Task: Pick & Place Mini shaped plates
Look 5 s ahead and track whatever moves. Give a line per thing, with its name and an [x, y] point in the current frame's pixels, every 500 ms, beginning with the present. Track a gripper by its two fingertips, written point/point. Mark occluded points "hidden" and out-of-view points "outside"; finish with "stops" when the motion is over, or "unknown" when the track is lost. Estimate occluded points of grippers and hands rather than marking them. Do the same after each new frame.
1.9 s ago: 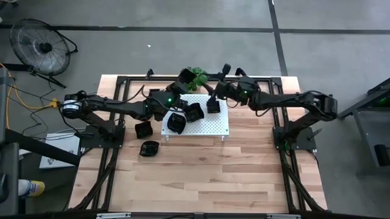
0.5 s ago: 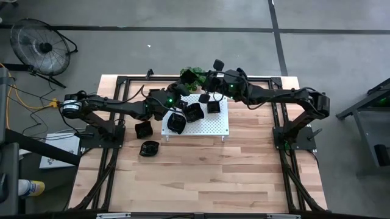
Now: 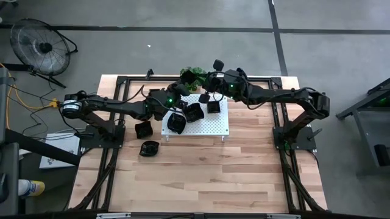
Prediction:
small black square plate: [188, 77] [188, 77] [189, 78] [190, 78] [201, 82] [212, 85] [214, 90] [214, 95] [214, 101] [214, 104] [213, 105]
robot's left gripper: [185, 77]/[185, 77] [185, 77]/[185, 77] [185, 77]/[185, 78] [187, 77]/[184, 78] [181, 74]/[178, 75] [169, 72]/[167, 75] [166, 77]/[165, 80] [167, 82]/[167, 86] [165, 84]/[164, 88] stops
robot's right gripper: [194, 75]/[194, 75] [194, 75]/[194, 75] [194, 75]/[194, 75] [194, 75]/[194, 75] [198, 70]/[198, 70] [214, 78]/[214, 78] [222, 86]/[222, 86] [217, 96]/[217, 96] [215, 97]/[215, 97] stops

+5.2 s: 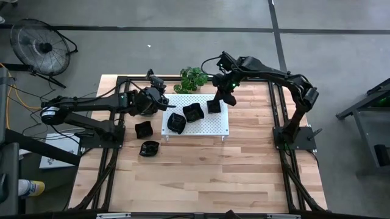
robot's left gripper: [165, 84]/[164, 88] [165, 84]/[164, 88] [165, 84]/[164, 88] [162, 83]/[161, 88] [151, 77]/[153, 82] [146, 85]/[149, 88] [144, 91]/[147, 93] [145, 90]/[149, 91] stops
robot's right gripper: [214, 100]/[214, 100] [213, 100]/[213, 100] [214, 100]/[214, 97] [219, 88]/[219, 84] [229, 78]/[229, 74] [230, 79]/[229, 75] [230, 79]/[230, 76] stops

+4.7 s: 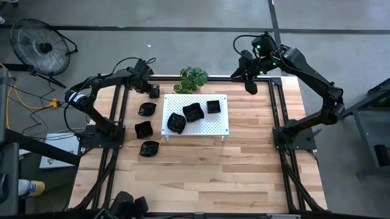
small black square plate: [154, 93] [154, 92] [154, 92] [155, 93] [155, 94] [154, 92] [151, 85] [152, 77] [166, 70] [178, 70] [189, 74]
robot's left gripper: [148, 91]/[151, 91] [147, 91]/[151, 92] [148, 92]/[151, 93] [148, 93]/[152, 94] [150, 93]/[151, 93] [150, 91]/[150, 91] [145, 81]/[145, 81] [146, 70]/[146, 70] [161, 65]/[161, 65] [170, 67]/[170, 67] [183, 72]/[183, 73]
robot's right gripper: [231, 81]/[230, 77] [230, 82]/[230, 78] [230, 82]/[230, 78] [230, 82]/[230, 79] [231, 82]/[230, 79] [231, 83]/[230, 79] [231, 83]/[230, 79] [231, 82]/[231, 79] [226, 86]/[226, 82] [211, 89]/[211, 86] [212, 85]/[213, 82]

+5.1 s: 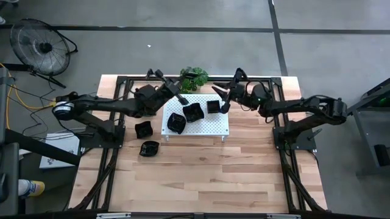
small black square plate: [191, 75] [198, 80] [201, 81] [203, 81] stops
robot's left gripper: [186, 73]/[186, 73] [193, 79]/[193, 79] [195, 79]/[195, 79] [196, 81]/[196, 81] [197, 81]/[197, 81] [197, 82]/[197, 82] [197, 82]/[197, 82] [197, 82]/[197, 82] [198, 82]/[198, 82] [199, 83]/[199, 83] [200, 84]/[200, 84]

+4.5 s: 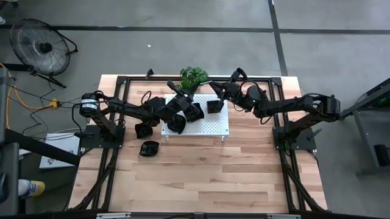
small black square plate: [205, 82] [206, 82] [206, 81] [208, 80] [215, 77] [218, 82] [219, 91] [216, 96] [214, 102] [213, 105] [213, 105]
robot's left gripper: [199, 83]/[199, 83] [200, 84]/[200, 84] [197, 82]/[201, 86] [194, 79]/[199, 85] [189, 77]/[195, 83] [182, 79]/[186, 86] [167, 82]/[172, 89] [167, 84]/[171, 92] stops
robot's right gripper: [208, 83]/[208, 82] [208, 82]/[208, 82] [209, 82]/[209, 82] [210, 81]/[210, 81] [221, 76]/[221, 76] [224, 80]/[224, 80] [223, 91]/[223, 91] [219, 102]/[219, 102] [219, 104]/[219, 104] stops

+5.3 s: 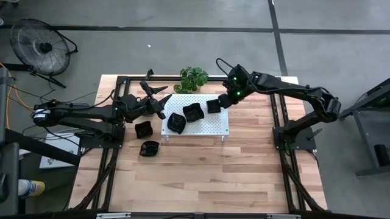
robot's left gripper: [168, 86]/[171, 93] [168, 86]/[172, 93] [158, 85]/[163, 91] [151, 87]/[155, 93] [142, 98]/[146, 102] [140, 103]/[144, 106] [141, 105]/[145, 108] [142, 107]/[143, 109] [142, 111]/[143, 112] [145, 110]/[145, 110] [145, 105]/[145, 105]
robot's right gripper: [217, 106]/[219, 105] [219, 104]/[221, 103] [226, 95]/[227, 93] [230, 95]/[231, 93] [230, 96]/[231, 94] stops

